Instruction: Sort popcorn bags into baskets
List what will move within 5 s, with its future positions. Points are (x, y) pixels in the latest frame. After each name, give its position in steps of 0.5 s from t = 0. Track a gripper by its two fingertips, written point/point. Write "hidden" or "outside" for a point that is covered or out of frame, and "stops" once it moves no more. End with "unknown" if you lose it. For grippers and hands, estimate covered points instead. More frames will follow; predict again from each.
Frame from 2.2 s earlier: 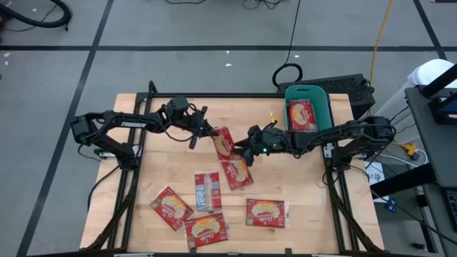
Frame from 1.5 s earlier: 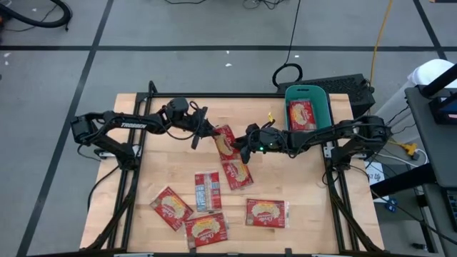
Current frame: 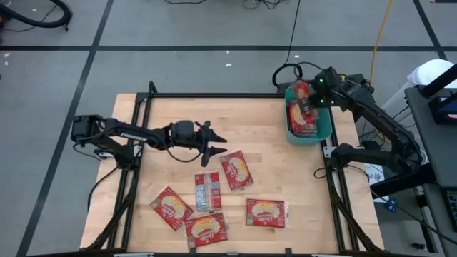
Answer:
red popcorn bag: (306, 101) (303, 108) (301, 114) stops
red popcorn bag: (236, 170) (236, 170) (236, 170) (236, 170) (236, 170) (238, 170) (241, 169) (241, 164) (240, 157) (240, 151) (240, 146)
robot's left gripper: (227, 142)/(227, 150) (227, 145)/(227, 152) (227, 144)/(227, 152) (221, 152)/(221, 160) (216, 149)/(217, 162) (222, 153)/(221, 162) (230, 155)/(230, 155) (232, 143)/(232, 143) (227, 139)/(227, 139) (227, 142)/(227, 142) (227, 148)/(227, 148)
robot's right gripper: (309, 100)/(309, 100) (304, 108)/(305, 108) (304, 106)/(311, 105) (276, 116)/(280, 111) (263, 157)/(263, 149) (261, 167)/(261, 159) (261, 167)/(261, 159) (252, 168)/(254, 160) (237, 179)/(239, 169) (236, 169)/(239, 160) (240, 164)/(240, 163)

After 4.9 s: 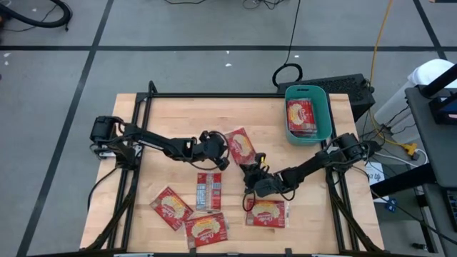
red popcorn bag: (240, 146) (239, 145) (239, 145) (241, 145) (244, 144) (245, 144) (246, 144) (245, 141) (244, 141) (243, 141) (240, 132)
robot's left gripper: (227, 147)/(227, 147) (221, 146)/(222, 151) (225, 138)/(224, 145) (232, 144)/(231, 149) (233, 155)/(232, 158) (226, 150)/(226, 154) (226, 150)/(226, 154) (230, 150)/(230, 154) (229, 147)/(229, 152) (233, 142)/(233, 149) (232, 139)/(233, 141)
robot's right gripper: (239, 165)/(239, 164) (243, 170)/(244, 167) (244, 171)/(244, 165) (245, 168)/(246, 161) (251, 168)/(251, 159) (252, 161)/(253, 154) (257, 157)/(258, 152) (257, 153)/(257, 153) (256, 155)/(256, 155) (255, 156)/(255, 156) (259, 142)/(260, 139)

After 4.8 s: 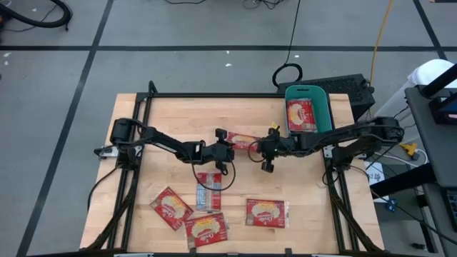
red popcorn bag: (243, 141) (236, 117) (238, 119) (231, 116) (228, 113) (226, 106) (228, 101) (230, 100) (233, 98) (252, 100) (277, 98)
robot's left gripper: (234, 144)/(234, 146) (226, 123)/(227, 124) (229, 126)/(229, 127) (224, 125)/(225, 126) (222, 120)/(223, 121) (221, 113)/(222, 114) (223, 110)/(223, 110) (225, 110)/(225, 111) (226, 113)/(227, 116) (218, 124)/(225, 133) (225, 137)/(228, 143)
robot's right gripper: (256, 151)/(256, 150) (246, 139)/(250, 132) (235, 138)/(240, 132) (237, 146)/(241, 134) (239, 126)/(244, 120) (239, 106)/(243, 106) (236, 100)/(238, 102) (235, 101)/(237, 102) (237, 99)/(237, 99) (252, 100)/(253, 100) (286, 96)/(286, 96)

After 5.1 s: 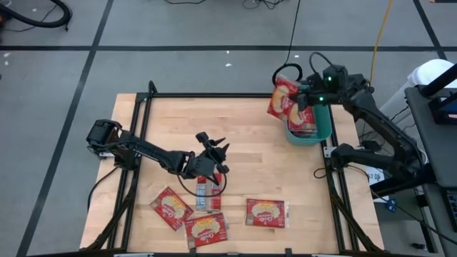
red popcorn bag: (283, 98) (303, 94) (303, 102) (303, 106) (301, 112) stops
red popcorn bag: (208, 192) (208, 192) (208, 192) (208, 192) (208, 192) (208, 192) (208, 192) (208, 191) (212, 183) (215, 161) (214, 161)
robot's left gripper: (226, 138)/(229, 143) (228, 139)/(230, 143) (230, 140)/(232, 144) (229, 140)/(231, 144) (227, 142)/(229, 146) (220, 162)/(222, 168) (210, 192)/(210, 200) (201, 200)/(201, 208) (204, 176)/(205, 180) (207, 152)/(209, 157) (200, 161)/(201, 166)
robot's right gripper: (289, 97)/(290, 97) (307, 94)/(308, 94) (305, 101)/(306, 101) (306, 100)/(310, 98) (295, 101)/(301, 97) (263, 141)/(265, 134) (245, 175)/(246, 166) (240, 183)/(240, 174) (241, 189)/(241, 180) stops

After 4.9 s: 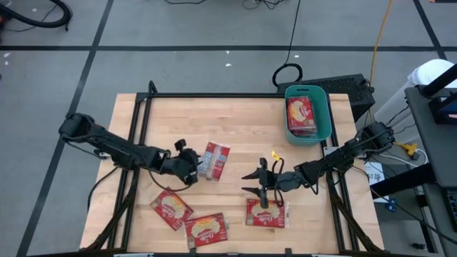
red popcorn bag: (214, 161) (214, 161) (219, 158) (224, 155) (227, 155) (228, 158) (237, 150) (261, 130) (284, 110) (296, 101) (297, 103)
robot's left gripper: (201, 156)/(203, 161) (196, 167)/(199, 177) (204, 171)/(206, 179) (213, 165)/(214, 165) (214, 157)/(214, 157) (215, 157)/(215, 157) (217, 155)/(217, 156) (217, 142)/(220, 148) (218, 144)/(220, 151) (218, 148)/(220, 155) (219, 152)/(220, 159)
robot's right gripper: (242, 187)/(242, 178) (243, 192)/(243, 184) (243, 192)/(243, 183) (243, 185)/(244, 177) (240, 171)/(242, 161) (235, 167)/(237, 156) (235, 154)/(235, 154) (261, 130)/(261, 129) (297, 104)/(297, 103) (304, 99)/(304, 99) (305, 100)/(306, 99)

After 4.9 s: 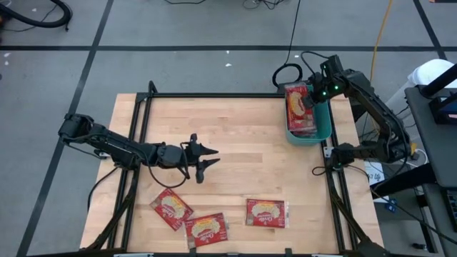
red popcorn bag: (171, 208) (171, 208) (171, 208) (171, 208) (172, 208) (177, 203) (187, 178) (189, 173) (189, 173) (203, 163) (208, 161)
robot's left gripper: (219, 152)/(220, 159) (219, 152)/(220, 159) (218, 153)/(219, 160) (206, 179)/(206, 186) (187, 195)/(185, 206) (187, 188)/(187, 201) (195, 149)/(199, 160) (185, 157)/(190, 168) (177, 169)/(180, 181) (192, 166)/(196, 177) (202, 151)/(204, 163)
robot's right gripper: (304, 100)/(305, 100) (304, 99)/(308, 97) (290, 104)/(293, 101) (269, 137)/(270, 131) (255, 163)/(255, 157) (249, 176)/(248, 170) (246, 162)/(246, 156) (246, 164)/(246, 157) (246, 171)/(246, 164) (246, 166)/(246, 160) (245, 162)/(246, 156)

